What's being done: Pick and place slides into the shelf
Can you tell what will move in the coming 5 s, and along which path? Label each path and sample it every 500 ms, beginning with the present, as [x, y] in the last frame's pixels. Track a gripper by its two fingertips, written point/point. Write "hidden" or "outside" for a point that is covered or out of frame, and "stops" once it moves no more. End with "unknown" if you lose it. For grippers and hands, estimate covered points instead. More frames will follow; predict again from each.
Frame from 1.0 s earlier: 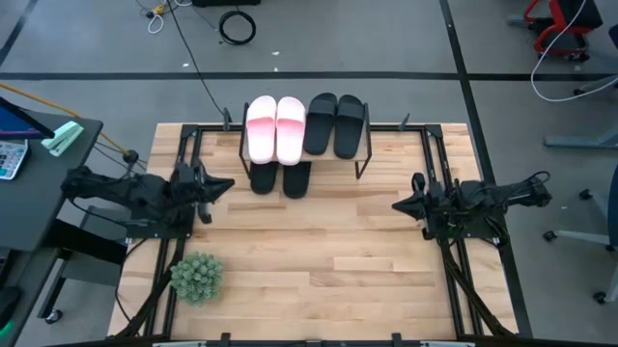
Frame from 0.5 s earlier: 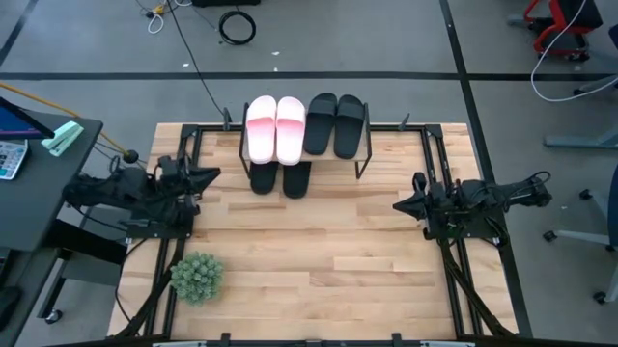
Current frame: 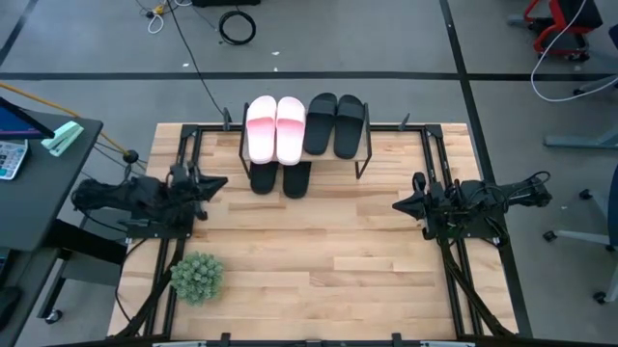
robot's left gripper: [227, 179]/[227, 180] [235, 190]/[235, 192] [236, 196]/[237, 198] stops

